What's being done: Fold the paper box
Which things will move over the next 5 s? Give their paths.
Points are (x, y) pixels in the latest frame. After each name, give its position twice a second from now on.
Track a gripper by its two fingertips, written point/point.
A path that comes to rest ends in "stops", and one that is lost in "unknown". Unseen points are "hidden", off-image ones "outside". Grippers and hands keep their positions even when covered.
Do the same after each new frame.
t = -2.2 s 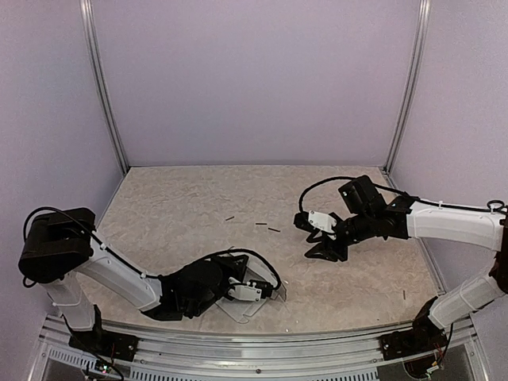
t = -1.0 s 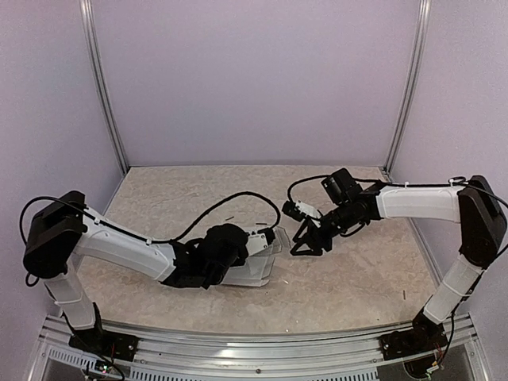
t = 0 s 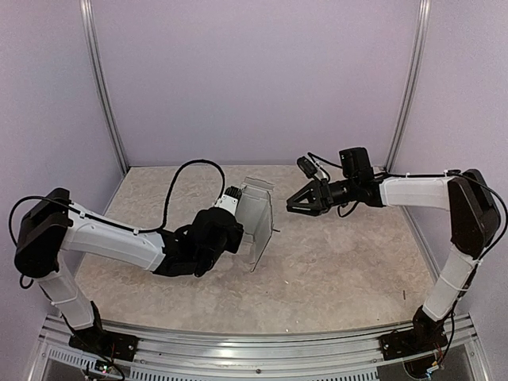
white paper box: (254, 222) (260, 229) (264, 236) (267, 239) (269, 239) (268, 248) (266, 258) (265, 257) (264, 256) (263, 255) (266, 253)
robot's left gripper: (231, 217)/(233, 218) (240, 227)/(243, 228) (246, 233)/(249, 233) (249, 238)/(252, 239) (251, 237)/(255, 238) (253, 235)/(257, 236) (242, 216)/(256, 220) (239, 240)/(250, 244) (243, 254)/(246, 256) stops
robot's right gripper: (289, 202)/(289, 208) (287, 202)/(288, 209) (284, 212)/(287, 219) (283, 218)/(286, 225) (282, 217)/(289, 222) (288, 228)/(297, 230) (299, 219)/(306, 218) (301, 215)/(309, 213) stops

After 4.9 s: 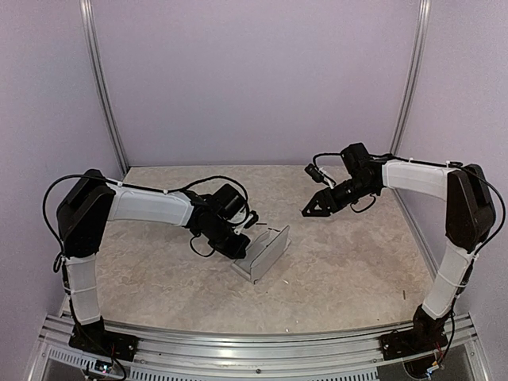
white paper box: (262, 254) (284, 248) (282, 252) (282, 253) (282, 253) (282, 253) (282, 256) stops
robot's left gripper: (243, 256)/(244, 256) (261, 239)/(261, 240) (261, 233)/(261, 233) (262, 233)/(263, 233) (262, 233)/(262, 234) (261, 232)/(261, 233) (263, 234)/(263, 235) stops
robot's right gripper: (304, 213)/(311, 210) (302, 190)/(309, 184) (301, 207)/(301, 196) (302, 218)/(300, 203) (304, 209)/(302, 196) (310, 224)/(309, 220) (307, 217)/(307, 209) (299, 231)/(297, 216) (299, 216)/(298, 202) (299, 220)/(297, 205) (300, 224)/(297, 210)

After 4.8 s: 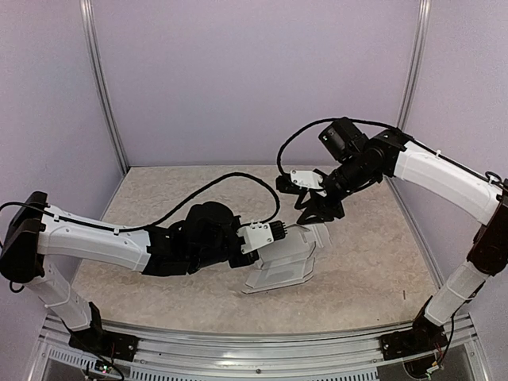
white paper box: (284, 257) (284, 257) (286, 257) (289, 254) (286, 252) (281, 251) (278, 252) (277, 252) (276, 253) (278, 251) (286, 246)
robot's left gripper: (265, 234)/(265, 234) (265, 234)/(266, 234) (266, 234)/(266, 235) (268, 232)/(268, 232) (265, 225)/(265, 226) (256, 230)/(256, 231) (257, 230)/(257, 230) (257, 231)/(258, 231) (256, 229)/(256, 230) (258, 225)/(258, 226) (264, 222)/(264, 223)
robot's right gripper: (299, 223)/(297, 208) (300, 226)/(297, 212) (297, 227)/(295, 216) (295, 226)/(293, 219) (293, 222)/(291, 208) (321, 222)/(322, 210) (313, 227)/(312, 217) (318, 215)/(319, 208) (302, 228)/(302, 219) (297, 233)/(296, 223) (292, 227)/(295, 216)

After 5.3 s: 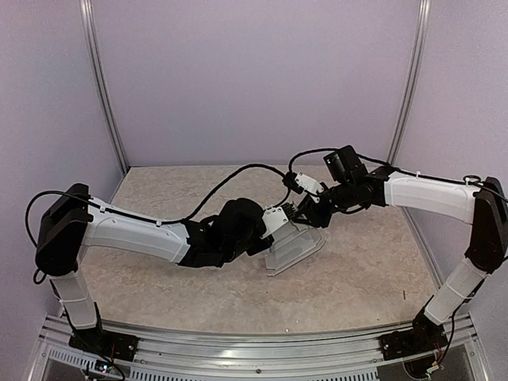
white paper box: (293, 242) (303, 231) (303, 236) (301, 257) stops
robot's left gripper: (267, 221)/(268, 221) (275, 215)/(275, 215) (278, 207)/(289, 216) (236, 219)/(247, 226) (241, 223)/(253, 229) (247, 228)/(258, 235) (252, 239)/(262, 245) (268, 236)/(278, 239) (278, 253)/(285, 254) (280, 257)/(287, 258) (284, 261)/(289, 262)
robot's right gripper: (292, 220)/(297, 211) (298, 204)/(301, 200) (298, 212)/(301, 208) (298, 242)/(299, 239) (304, 250)/(306, 243) (301, 243)/(305, 233) (301, 242)/(303, 237) (308, 230)/(311, 224) (310, 225)/(314, 219) (315, 225)/(318, 219) (315, 226)/(319, 220)

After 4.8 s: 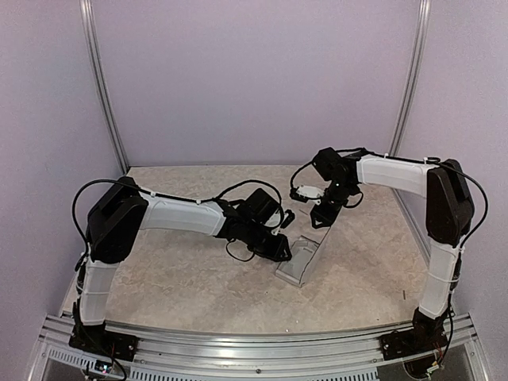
white paper box: (300, 259) (301, 258) (298, 246) (298, 245) (297, 243) (297, 241) (298, 239) (297, 232) (294, 230) (293, 252) (288, 266)
robot's left gripper: (284, 257)/(290, 259) (284, 264)/(285, 264) (273, 244)/(274, 245) (271, 230)/(272, 231) (271, 230)/(271, 230) (271, 230)/(271, 230) (270, 231)/(270, 232) (270, 227)/(270, 228) (271, 212)/(282, 218) (247, 215)/(259, 221) (255, 234)/(261, 236)
robot's right gripper: (315, 226)/(319, 220) (316, 225)/(320, 218) (319, 203)/(324, 199) (311, 211)/(315, 207) (303, 222)/(305, 217) (297, 223)/(300, 216) (296, 219)/(297, 216) (293, 209)/(295, 207) (295, 202)/(296, 199) (289, 231)/(290, 227) (279, 247)/(280, 243)

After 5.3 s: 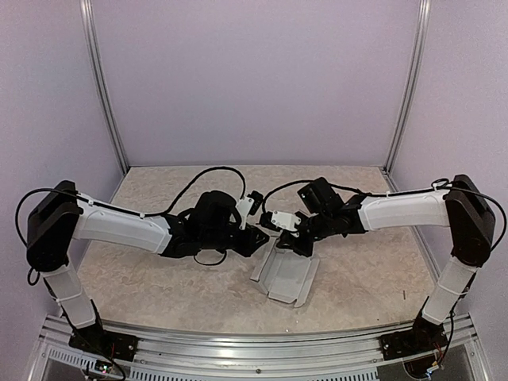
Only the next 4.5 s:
robot's left gripper: (263, 236)/(268, 238) (271, 242)/(275, 244) (274, 241)/(278, 243) (275, 240)/(279, 241) (274, 238)/(279, 239) (265, 241)/(272, 245) (275, 258)/(280, 263) (275, 261)/(280, 266) (277, 256)/(283, 263) (291, 209)/(306, 216)
robot's right gripper: (278, 247)/(279, 243) (281, 251)/(281, 247) (282, 249)/(282, 246) (286, 249)/(287, 243) (296, 243)/(298, 233) (287, 232)/(290, 225) (288, 236)/(290, 232) (288, 237)/(290, 233) (292, 226)/(295, 220) (319, 215)/(324, 209)

